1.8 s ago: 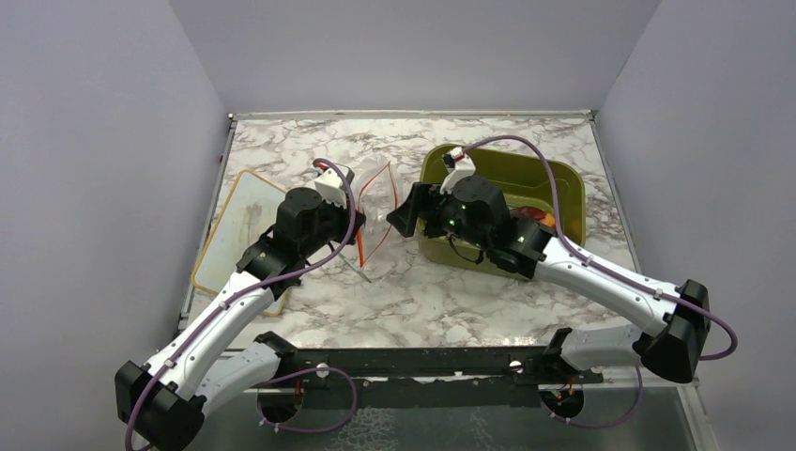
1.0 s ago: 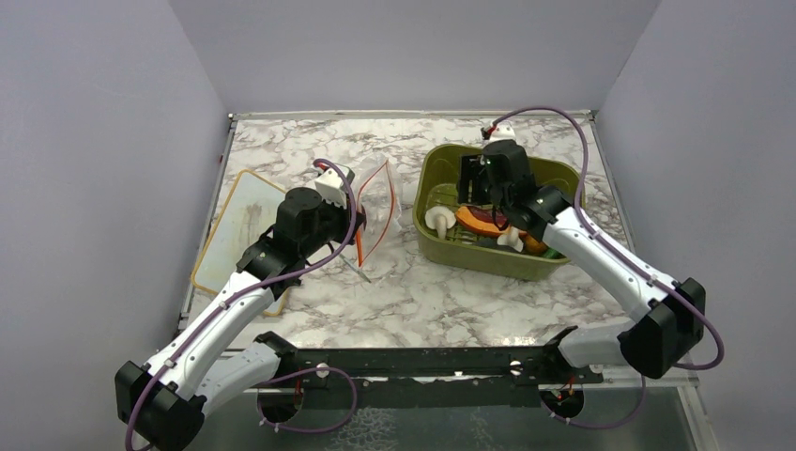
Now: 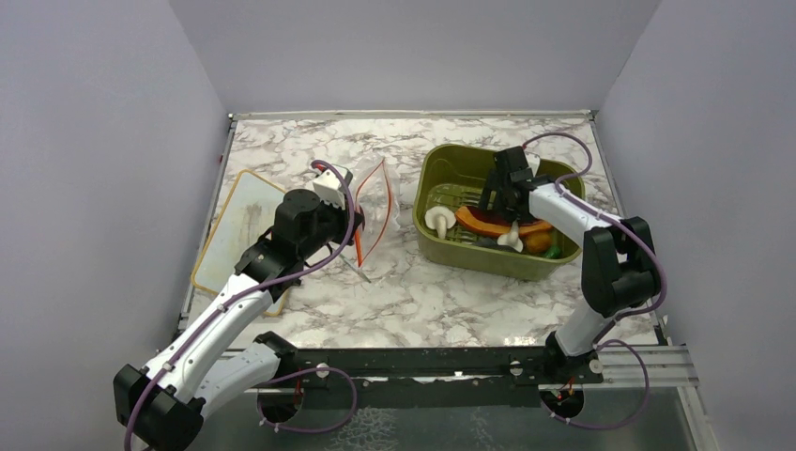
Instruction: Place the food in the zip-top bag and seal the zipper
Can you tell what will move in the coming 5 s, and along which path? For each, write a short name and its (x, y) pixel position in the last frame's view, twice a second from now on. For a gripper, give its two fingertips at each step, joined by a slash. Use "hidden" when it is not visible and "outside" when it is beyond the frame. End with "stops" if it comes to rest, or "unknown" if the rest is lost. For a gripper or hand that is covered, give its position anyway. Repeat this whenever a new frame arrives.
orange and dark red food slab: (504, 222) (488, 221) (487, 221) (486, 221) (490, 213) (495, 204) (493, 203) (490, 201) (485, 199) (482, 195) (479, 191)
robot's right gripper: (487, 208)/(518, 217) (478, 207)/(494, 213) (475, 199)/(498, 203) (456, 222)/(478, 211) (464, 217)/(477, 211) (478, 188)/(485, 187) (468, 197)/(489, 190) (458, 206)/(479, 195) (463, 199)/(473, 193) (468, 187)/(475, 183) (466, 174)/(471, 172)

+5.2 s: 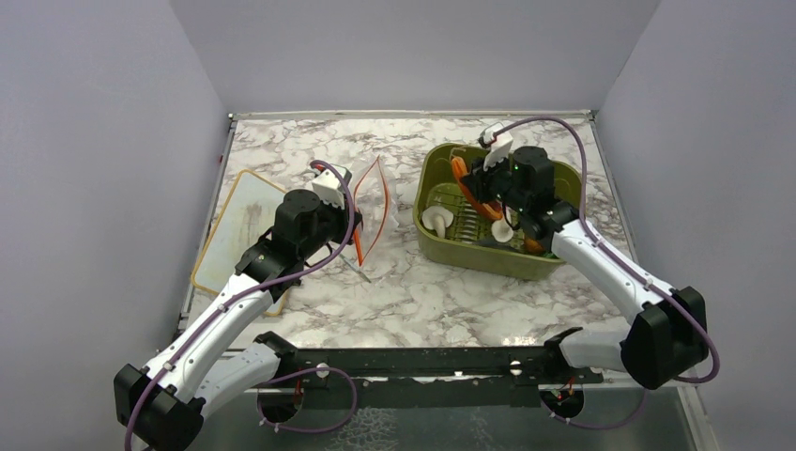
clear zip-top bag with orange zipper: (374, 211) (374, 211) (376, 212) (378, 213) (380, 217) (382, 221) (382, 221) (382, 221) (382, 221) (386, 227) (390, 233)
orange and dark red food slab: (478, 189) (454, 189) (430, 180) (429, 168) (412, 179) (394, 191) (398, 191) (403, 191) (406, 195) (406, 209) (407, 222)
robot's left gripper: (360, 214)/(360, 214) (361, 214)/(361, 214) (367, 216)/(368, 216) (373, 215)/(373, 215) (375, 215)/(375, 215) (378, 214)/(378, 214) (378, 210)/(379, 210) (382, 206)/(382, 206) (382, 210)/(382, 210) (383, 208)/(383, 208) (388, 218)/(389, 218)
robot's right gripper: (462, 178)/(466, 175) (446, 179)/(449, 177) (437, 172)/(439, 169) (448, 161)/(448, 158) (421, 159)/(421, 157) (405, 178)/(406, 176) (400, 187)/(401, 186) (414, 181)/(415, 180) (422, 180)/(423, 179) (413, 198)/(414, 198) (415, 209)/(416, 209)

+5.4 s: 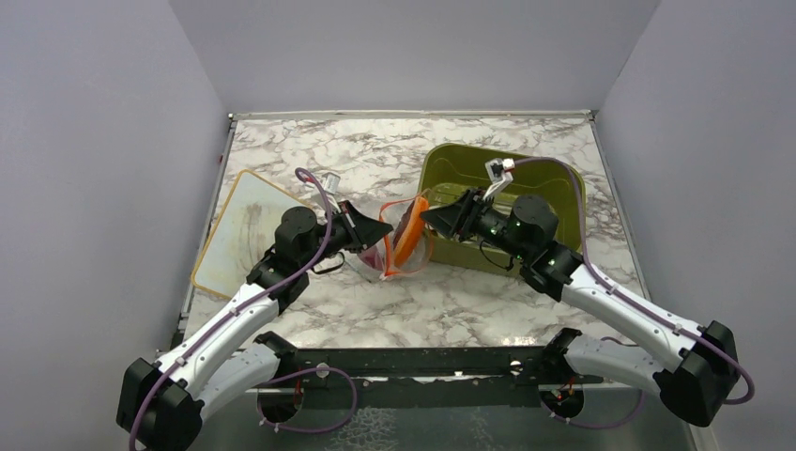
robot's left gripper: (391, 225)/(391, 225) (392, 226)/(392, 226) (392, 226)/(392, 226) (387, 223)/(394, 225) (378, 206)/(396, 211) (381, 205)/(394, 208) (390, 190)/(391, 191) (398, 197)/(398, 197) (405, 199)/(405, 200) (398, 205)/(399, 205) (389, 203)/(390, 203)
robot's right gripper: (422, 213)/(429, 212) (420, 225)/(433, 226) (419, 220)/(427, 220) (421, 217)/(424, 217) (414, 220)/(417, 219) (413, 222)/(415, 221) (405, 219)/(408, 218) (411, 220)/(414, 219) (413, 213)/(417, 213) (407, 211)/(419, 212) (425, 227)/(436, 226)

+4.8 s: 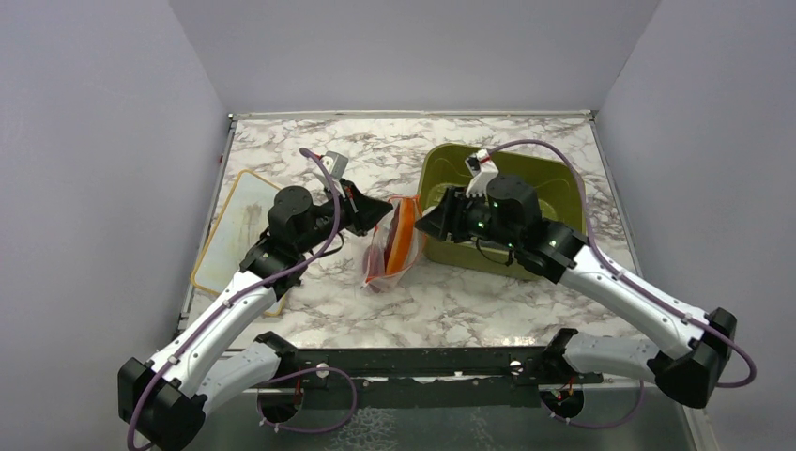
clear zip-top bag with orange zipper: (391, 243) (391, 243) (391, 245) (383, 248) (374, 247) (371, 245) (366, 239) (361, 238) stops
orange and dark red food slab: (398, 237) (397, 238) (397, 244) (384, 249) (367, 246) (367, 245) (362, 240) (359, 241) stops
robot's left gripper: (391, 203)/(392, 203) (389, 202)/(389, 202) (383, 204)/(383, 204) (377, 200)/(377, 200) (367, 206)/(367, 206) (370, 200)/(370, 200) (358, 194)/(359, 194) (356, 205)/(356, 205) stops
robot's right gripper: (417, 222)/(430, 221) (418, 237)/(428, 237) (400, 224)/(401, 224) (400, 229)/(401, 229) (402, 241)/(403, 241) (402, 219)/(418, 212) (434, 185)/(458, 178) (472, 187)/(500, 184) (473, 207)/(502, 205) (491, 207)/(523, 214) (505, 211)/(532, 228)

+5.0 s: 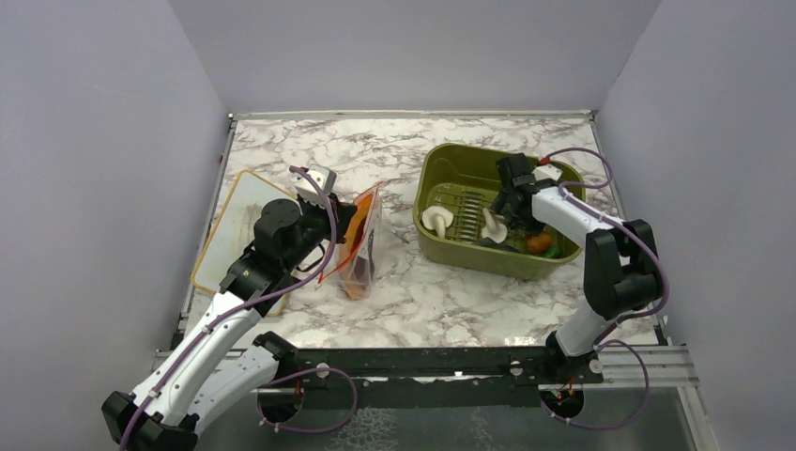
large white mushroom: (437, 221) (437, 221) (437, 221) (437, 221) (437, 221) (435, 219) (431, 216) (432, 216) (432, 214) (435, 205) (448, 183)
robot's right gripper: (505, 212)/(531, 228) (497, 213)/(518, 226) (496, 202)/(500, 203) (482, 192)/(500, 191) (458, 202)/(482, 191) (443, 220)/(466, 208) (449, 212)/(467, 203) (440, 205)/(464, 195) (437, 221)/(458, 212) (440, 215)/(449, 211) (456, 192)/(458, 192)

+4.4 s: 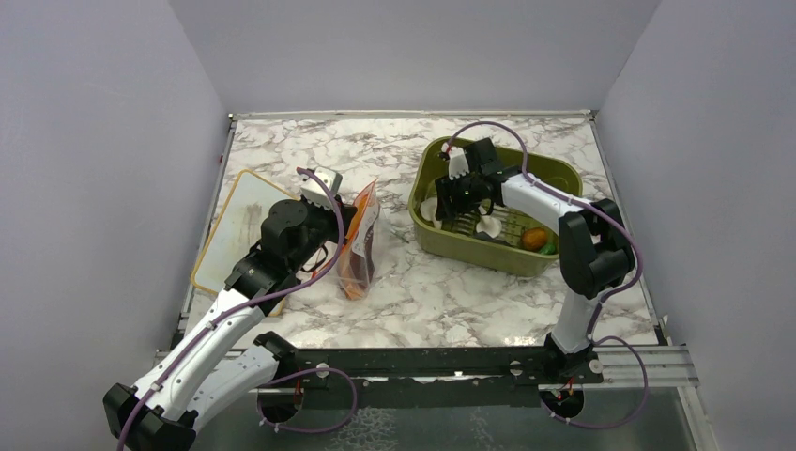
large white mushroom: (432, 211) (445, 189) (453, 177) (458, 161) (432, 162) (377, 207) (372, 212) (378, 215) (380, 239) (373, 260) (368, 266)
robot's left gripper: (355, 206)/(355, 206) (353, 205)/(353, 205) (351, 206)/(352, 206) (349, 192)/(349, 193) (361, 191)/(361, 191) (367, 194)/(367, 194) (367, 196)/(367, 196) (365, 198)/(365, 198) (364, 198)/(364, 198) (359, 200)/(360, 201) (352, 205)/(353, 205)
robot's right gripper: (439, 216)/(452, 211) (450, 203)/(452, 203) (459, 187)/(460, 187) (463, 175)/(464, 175) (442, 174)/(443, 173) (384, 219)/(385, 218) (383, 223)/(384, 223) (388, 224)/(388, 224) (381, 232)/(388, 231) (381, 222)/(394, 212) (404, 196)/(422, 184)

